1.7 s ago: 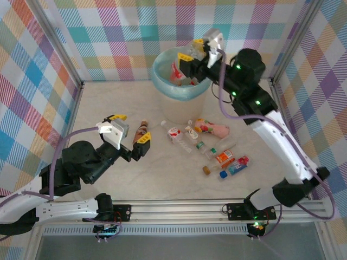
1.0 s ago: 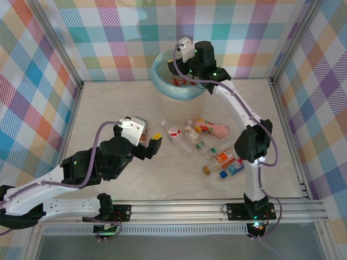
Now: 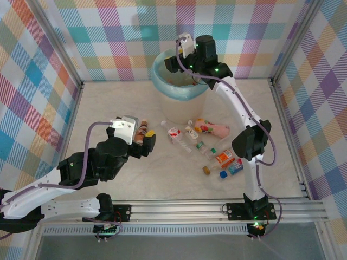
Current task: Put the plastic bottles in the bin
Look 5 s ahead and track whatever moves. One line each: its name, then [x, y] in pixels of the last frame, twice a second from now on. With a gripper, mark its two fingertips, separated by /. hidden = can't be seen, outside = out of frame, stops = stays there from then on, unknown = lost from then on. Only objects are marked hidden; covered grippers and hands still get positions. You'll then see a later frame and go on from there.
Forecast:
white-capped bottle with red and white label: [177, 136] [177, 136] [177, 136] [177, 136] [177, 135] [168, 130] [152, 122] [150, 114] [150, 106] [161, 109] [167, 112]
robot's left gripper: [126, 122]/[150, 131] [128, 126]/[152, 130] [157, 139]/[179, 138] [175, 144]/[194, 142] [175, 145]/[191, 142] [173, 148]/[185, 146] [158, 140]/[170, 138] [132, 124]/[145, 125] [145, 120]/[156, 127] [157, 123]/[166, 132] [161, 126]/[169, 136]
robot's right gripper: [166, 60]/[180, 52] [178, 61]/[192, 54] [198, 102]/[212, 97] [208, 112]/[223, 107] [208, 114]/[224, 109] [208, 114]/[223, 109] [205, 113]/[220, 108] [194, 103]/[206, 97] [188, 94]/[195, 86] [180, 92]/[185, 82] [171, 94]/[175, 88]

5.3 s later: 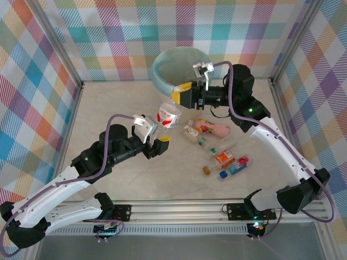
white-capped bottle with red and white label: [168, 113] [174, 86] [179, 58] [184, 68] [188, 73] [185, 77] [187, 80] [188, 80] [188, 82] [187, 85] [186, 86]
robot's left gripper: [159, 125]/[170, 137] [147, 121]/[162, 139] [131, 121]/[149, 136] [132, 123]/[150, 137] [132, 124]/[150, 138] [131, 125]/[149, 139] [130, 126]/[148, 139] [131, 127]/[149, 140] [129, 128]/[147, 140] [129, 128]/[147, 140] [137, 130]/[155, 139]
robot's right gripper: [172, 93]/[174, 90] [174, 88]/[177, 84] [187, 39]/[193, 35] [179, 46]/[186, 41] [186, 53]/[192, 49] [182, 64]/[190, 60] [180, 65]/[192, 60] [184, 51]/[193, 48] [182, 69]/[186, 68] [180, 71]/[185, 70] [188, 59]/[198, 57]

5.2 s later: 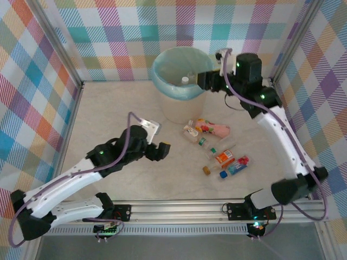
bottle with orange label: [221, 160] [221, 160] [221, 160] [221, 160] [222, 160] [218, 160] [206, 150] [193, 140] [182, 129] [180, 125] [177, 121]
robot's left gripper: [152, 134]/[168, 145] [194, 147]/[205, 160] [212, 160]/[220, 173] [211, 162]/[220, 174] [211, 166]/[217, 175] [207, 166]/[212, 174] [197, 152]/[204, 159] [179, 142]/[186, 149] [167, 138]/[174, 143] [163, 131]/[170, 137] [162, 129]/[169, 135]
robot's right gripper: [199, 75]/[210, 72] [224, 115]/[236, 114] [240, 112]/[254, 110] [236, 113]/[249, 111] [229, 112]/[242, 111] [228, 111]/[240, 109] [222, 102]/[234, 99] [208, 103]/[216, 99] [199, 104]/[206, 102] [189, 103]/[196, 104] [180, 105]/[183, 105]

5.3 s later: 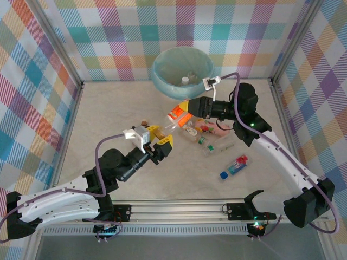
bottle with orange label: [176, 119] [177, 103] [177, 87] [178, 78] [177, 81] [176, 83] stops
robot's left gripper: [160, 126]/[170, 135] [141, 127]/[158, 136] [132, 129]/[151, 137] [135, 130]/[154, 139] [134, 131]/[154, 140] [133, 131]/[153, 140] [132, 131]/[152, 139] [129, 131]/[149, 138] [114, 132]/[137, 133] [128, 137]/[150, 138] [191, 150]/[205, 162]
robot's right gripper: [180, 104]/[183, 103] [191, 58]/[202, 53] [182, 58]/[194, 54] [174, 74]/[184, 68] [172, 82]/[182, 74] [170, 82]/[182, 74] [169, 74]/[183, 65] [174, 62]/[191, 55] [185, 76]/[202, 69] [202, 102]/[219, 96] [229, 109]/[251, 105]

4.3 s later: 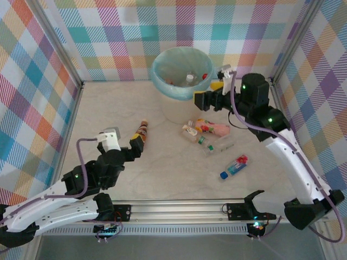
blue-capped bottle with blue and pink label: [236, 166] [236, 166] [236, 166] [236, 166] [236, 166] [236, 166] [232, 161] [229, 155] [202, 134] [192, 126] [191, 119]
robot's left gripper: [115, 136]/[137, 135] [169, 141]/[186, 150] [215, 163]/[225, 177] [225, 167]/[233, 178] [227, 171]/[233, 179] [227, 172]/[232, 180] [228, 173]/[231, 178] [217, 163]/[221, 168] [194, 144]/[198, 148] [185, 140]/[190, 144] [185, 139]/[190, 143]
robot's right gripper: [195, 93]/[212, 85] [219, 108]/[239, 104] [235, 111]/[258, 107] [231, 111]/[252, 108] [230, 111]/[252, 108] [230, 112]/[252, 108] [231, 112]/[253, 108] [229, 113]/[251, 108] [208, 109]/[226, 103] [195, 116]/[207, 110] [192, 118]/[201, 114]

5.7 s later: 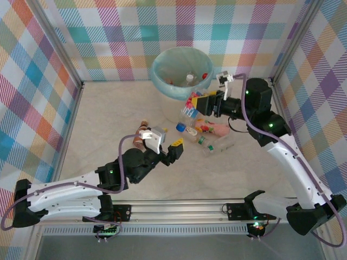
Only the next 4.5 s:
blue-capped bottle with blue and pink label: [190, 110] [188, 65] [189, 66] [190, 77] stops
robot's left gripper: [167, 130]/[181, 139] [141, 130]/[158, 137] [136, 132]/[154, 139] [137, 135]/[154, 141] [135, 134]/[153, 140] [124, 138]/[144, 140] [120, 140]/[141, 140] [115, 135]/[137, 132] [121, 134]/[139, 131] [130, 132]/[147, 130]
robot's right gripper: [193, 99]/[200, 96] [188, 54]/[199, 50] [189, 55]/[201, 51] [186, 69]/[198, 64] [185, 56]/[201, 51] [187, 51]/[196, 48] [182, 70]/[188, 68] [184, 55]/[196, 51] [192, 92]/[203, 88] [201, 109]/[213, 105]

